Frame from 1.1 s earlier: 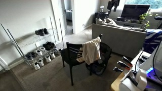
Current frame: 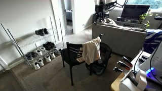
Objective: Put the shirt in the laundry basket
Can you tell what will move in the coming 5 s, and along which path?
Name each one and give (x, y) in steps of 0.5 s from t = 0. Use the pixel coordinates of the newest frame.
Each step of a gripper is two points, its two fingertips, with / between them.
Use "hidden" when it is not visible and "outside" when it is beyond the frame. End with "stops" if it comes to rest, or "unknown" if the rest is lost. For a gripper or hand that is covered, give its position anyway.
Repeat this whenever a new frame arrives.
beige shirt: (90, 51) (90, 51) (90, 51) (90, 51) (90, 51) (90, 52) (91, 51) (92, 51) (93, 48) (93, 42) (93, 33)
gripper: (100, 22)/(95, 25) (98, 28)/(93, 30) (98, 28)/(93, 30) (99, 33)/(94, 35) (99, 39)/(95, 41) (98, 43)/(93, 46) (97, 43)/(93, 44) (96, 42)/(95, 42) (96, 39)/(96, 40) (97, 30)/(96, 31) (97, 20)/(96, 20)

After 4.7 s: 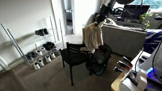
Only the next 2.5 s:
beige shirt: (93, 38) (93, 31) (96, 29) (97, 26) (100, 23) (104, 22)
gripper: (97, 26)/(96, 26) (98, 18)/(97, 18) (102, 16)/(101, 16) (102, 15)/(101, 15) (104, 11)/(103, 11) (107, 13)/(107, 13)

